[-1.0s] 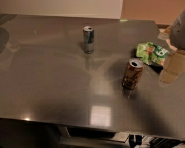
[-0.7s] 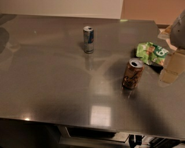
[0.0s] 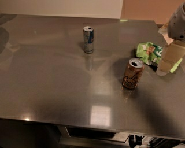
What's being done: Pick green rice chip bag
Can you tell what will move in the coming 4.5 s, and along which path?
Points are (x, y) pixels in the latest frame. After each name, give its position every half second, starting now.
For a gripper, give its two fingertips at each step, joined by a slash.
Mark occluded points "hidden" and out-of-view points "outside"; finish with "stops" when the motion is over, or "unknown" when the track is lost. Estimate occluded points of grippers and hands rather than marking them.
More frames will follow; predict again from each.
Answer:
green rice chip bag: (159, 56) (159, 56) (159, 56) (159, 56) (159, 56) (159, 57) (158, 57) (155, 55) (151, 51) (146, 44)
robot gripper: (160, 73)/(160, 31) (160, 65)/(162, 30) (161, 60)/(163, 32) (162, 60)/(165, 36) (163, 64)/(166, 42) (162, 66)/(164, 49) (159, 66)/(160, 55) (155, 63)/(157, 58) (151, 58)/(153, 53) (147, 51)/(148, 46)

